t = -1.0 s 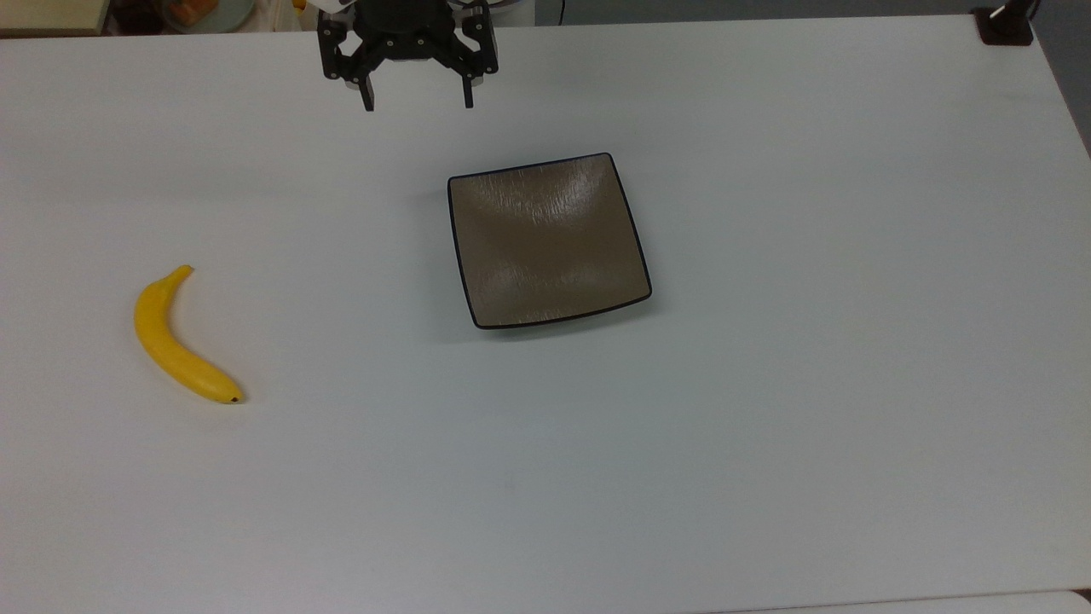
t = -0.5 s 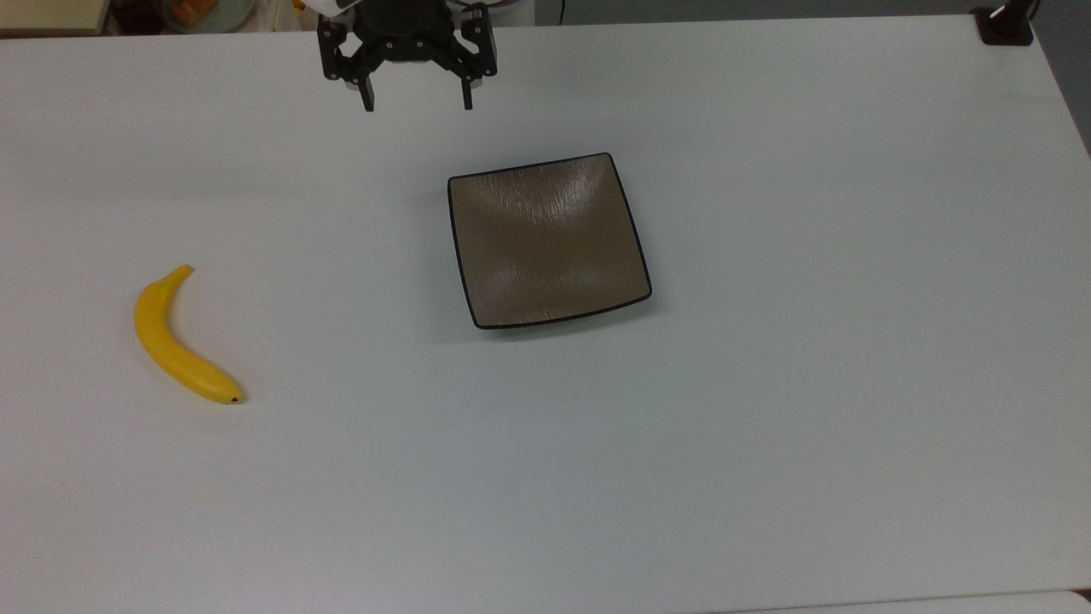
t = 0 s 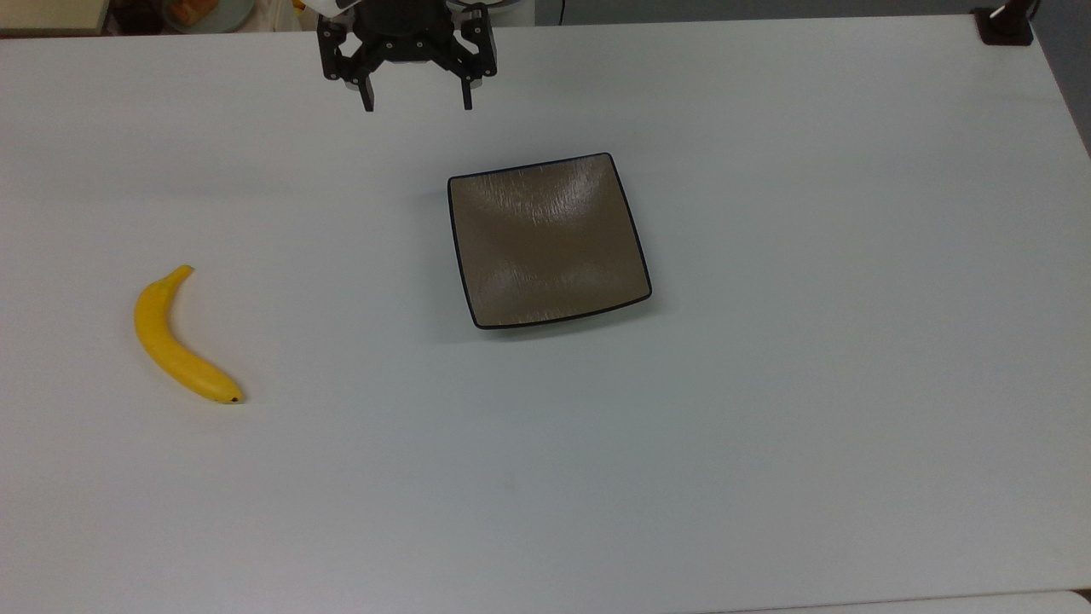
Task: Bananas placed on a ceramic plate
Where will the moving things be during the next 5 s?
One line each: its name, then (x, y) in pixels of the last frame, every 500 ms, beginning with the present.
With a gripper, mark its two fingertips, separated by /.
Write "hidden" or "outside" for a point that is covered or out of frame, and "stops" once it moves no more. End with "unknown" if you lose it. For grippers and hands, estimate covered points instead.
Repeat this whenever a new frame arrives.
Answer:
gripper: (373, 104)/(463, 102) (368, 106)/(458, 105) (333, 108)/(425, 106) (255, 154)/(349, 151) (159, 208)/(255, 200) (108, 258)/(200, 246) (93, 307)/(179, 294) (117, 333)/(197, 316) (121, 344)/(193, 327) (121, 349)/(191, 332) (147, 352)/(175, 345)

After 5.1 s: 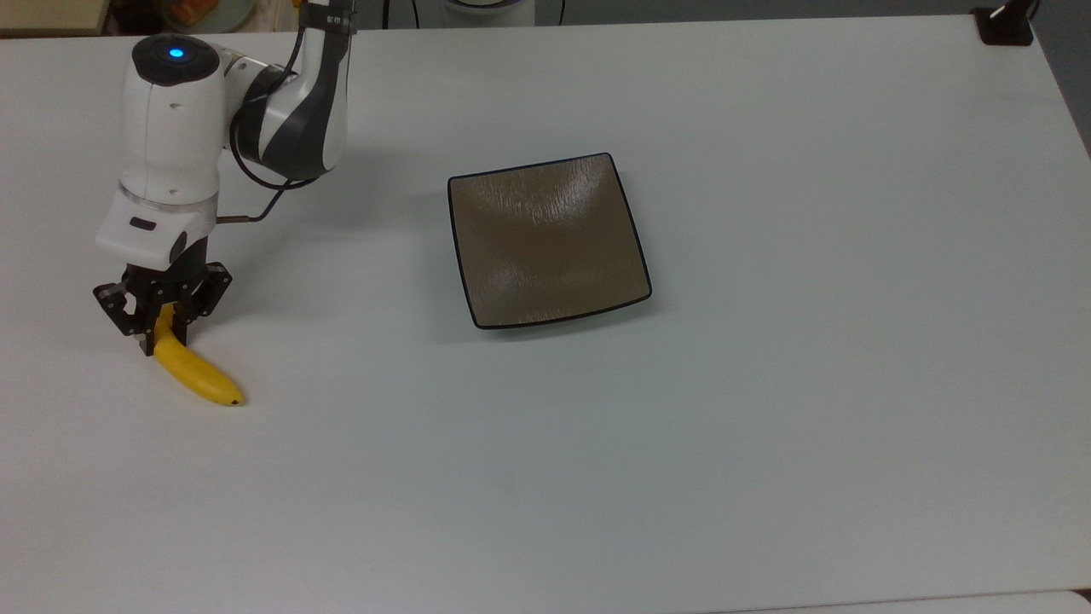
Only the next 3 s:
yellow banana: (184, 345) (185, 341) (234, 285) (345, 211) (481, 195) (524, 239) (531, 241)
gripper: (147, 352)/(175, 345) (141, 356)/(171, 350) (185, 289)/(216, 282) (312, 193)/(341, 182) (454, 197)/(482, 188) (477, 201)/(546, 181) (470, 200)/(548, 177)

